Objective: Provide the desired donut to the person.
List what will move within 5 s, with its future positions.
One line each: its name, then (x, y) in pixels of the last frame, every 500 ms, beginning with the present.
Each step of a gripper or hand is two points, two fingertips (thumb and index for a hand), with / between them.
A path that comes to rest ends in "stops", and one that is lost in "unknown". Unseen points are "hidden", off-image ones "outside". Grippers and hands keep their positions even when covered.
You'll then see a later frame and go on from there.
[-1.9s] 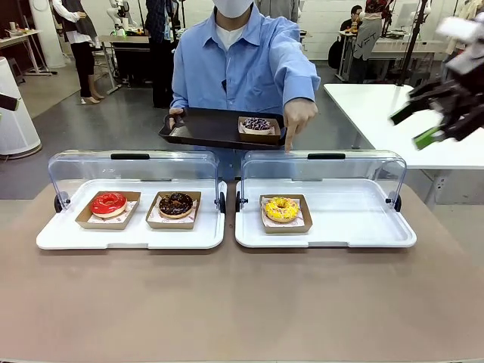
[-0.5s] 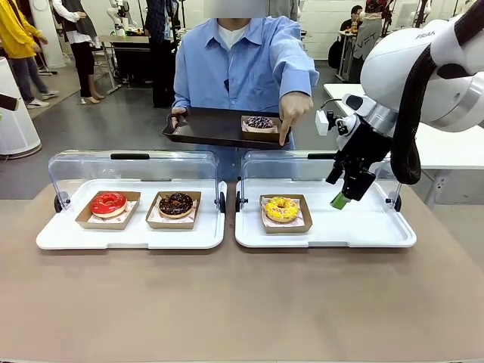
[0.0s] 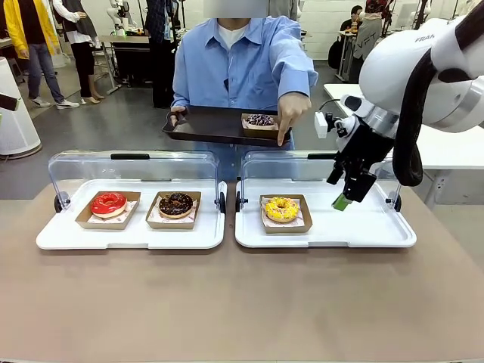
hand on the right: (280, 119)/(280, 145) (280, 120)/(280, 145) (281, 121)/(280, 146) (280, 121)/(280, 147) (279, 121)/(279, 146) (278, 121)/(278, 146) (278, 122)/(278, 147) (280, 123)/(280, 148) (279, 124)/(279, 149) (277, 123)/(277, 148) (281, 116)/(277, 135)
robot's right gripper: (331, 184)/(337, 208) (316, 205)/(321, 231) (303, 207)/(304, 231) (300, 206)/(301, 229) (298, 206)/(300, 230) (297, 211)/(301, 235) (301, 213)/(304, 236) (300, 210)/(302, 234) (300, 212)/(301, 235) (302, 217)/(302, 235) (303, 224)/(304, 234)

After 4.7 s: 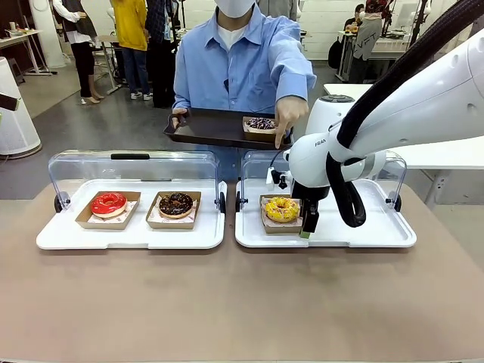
yellow donut in paper box: (286, 213) (287, 212) (287, 210) (284, 209) (277, 215) (273, 209) (270, 204) (267, 197) (264, 189) (262, 185) (254, 176)
black serving tray: (229, 129) (229, 128) (228, 127) (228, 128) (228, 126) (229, 123) (230, 121) (229, 125) (229, 131) (227, 136) (226, 140)
white-sprinkled chocolate donut in paper box: (263, 129) (263, 128) (263, 127) (264, 128) (265, 126) hidden hidden hidden hidden (267, 134) (268, 138)
hand on the left: (187, 111)/(175, 128) (186, 110)/(175, 127) (186, 110)/(175, 126) (186, 110)/(175, 126) (185, 108)/(175, 125) (184, 107)/(176, 123) (182, 106)/(177, 121) (175, 109)/(171, 126) (167, 113)/(163, 132) (162, 118)/(158, 138) (161, 121)/(158, 140)
hand on the right: (277, 123)/(277, 147) (283, 112)/(278, 127) (290, 102)/(279, 107) (295, 111)/(294, 132) (282, 109)/(290, 126) outside outside outside outside outside outside
robot's right gripper: (303, 226)/(303, 231) (303, 228)/(303, 230) (303, 228)/(303, 229) (300, 224)/(300, 225) (295, 227)/(295, 227) (301, 232)/(301, 233) (299, 218)/(300, 218) (291, 196)/(291, 196) stops

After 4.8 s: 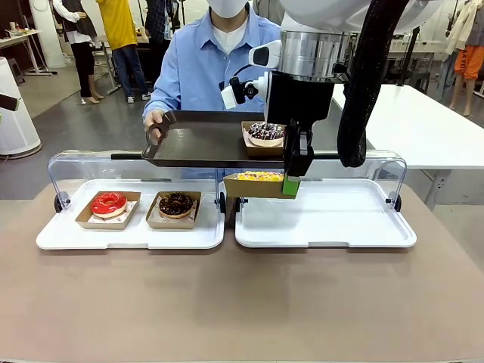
yellow donut in paper box: (262, 185) (242, 164) (222, 144) (204, 127) (190, 116) (195, 126) (201, 137) (202, 138) (201, 138) stops
robot's right gripper: (289, 193)/(289, 193) (289, 193)/(289, 193) (258, 164)/(258, 165) (230, 134)/(231, 134) (215, 124)/(215, 124) (218, 134)/(218, 134) (223, 148)/(223, 149) (220, 144)/(220, 151) (219, 135)/(219, 153) (215, 130)/(216, 151) (232, 113)/(234, 135)

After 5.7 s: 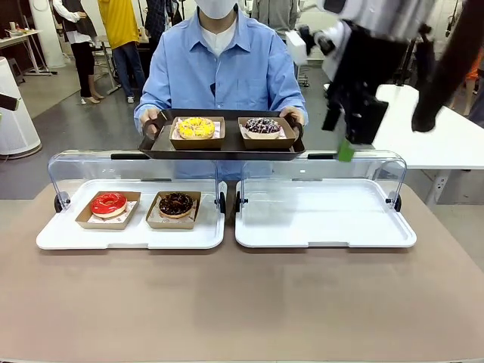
yellow donut in paper box: (197, 132) (210, 123) (229, 114) (276, 110) (319, 115) (362, 119) (398, 124) (407, 129) (417, 133) (420, 135) (420, 135)
black serving tray: (222, 135) (232, 125) (248, 117) (293, 112) (328, 114) (363, 116) (393, 118) (401, 124) (409, 129) (412, 132) (412, 132)
white-sprinkled chocolate donut in paper box: (266, 132) (272, 124) (283, 115) (312, 105) hidden hidden hidden hidden (401, 121) stops
hand on the left: (155, 117)/(153, 135) (171, 108)/(167, 125) (193, 101)/(189, 117) (234, 103)/(235, 114) (279, 101)/(278, 110) (324, 99)/(321, 106) (362, 98)/(357, 103) (370, 103)/(364, 108) (378, 109)/(371, 114) (381, 111)/(374, 116) (381, 111)/(374, 116)
hand on the right: (281, 115)/(296, 130) (284, 109)/(299, 124) (295, 101)/(308, 116) (334, 95)/(341, 107) (353, 109)/(358, 119) (371, 123)/(375, 132) (388, 135)/(391, 143) (399, 139)/(405, 148) (411, 144)/(419, 154) (415, 146)/(424, 157) (414, 146)/(423, 157)
robot's right gripper: (328, 131)/(342, 159) (344, 155)/(355, 186) (344, 155)/(355, 186) (344, 155)/(355, 186) (344, 155)/(355, 186) (344, 155)/(355, 186) (380, 125)/(389, 150) (441, 106)/(455, 118) (462, 122)/outside stops

